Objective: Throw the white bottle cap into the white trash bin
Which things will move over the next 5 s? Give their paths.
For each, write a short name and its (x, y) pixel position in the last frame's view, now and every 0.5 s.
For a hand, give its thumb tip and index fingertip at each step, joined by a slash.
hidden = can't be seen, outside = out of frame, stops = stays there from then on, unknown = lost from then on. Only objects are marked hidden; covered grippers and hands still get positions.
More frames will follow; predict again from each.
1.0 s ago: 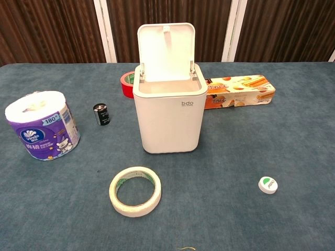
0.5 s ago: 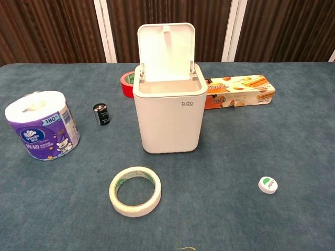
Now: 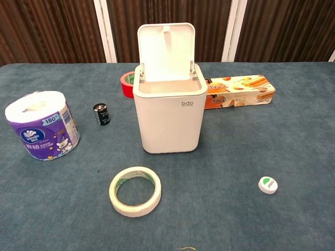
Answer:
white bottle cap: (268, 185) (268, 185) (268, 185) (269, 185) (272, 180) (269, 139) (225, 72) (187, 62) hidden hidden hidden
robot hand: outside (323, 187)/(286, 149) (292, 189)/(267, 165) (281, 194)/(260, 172) (277, 190)/(265, 173) (272, 150)/(264, 130) (228, 85)/(222, 62) (188, 72)/(184, 53) (196, 69)/(176, 14) (256, 70)/(236, 16) outside

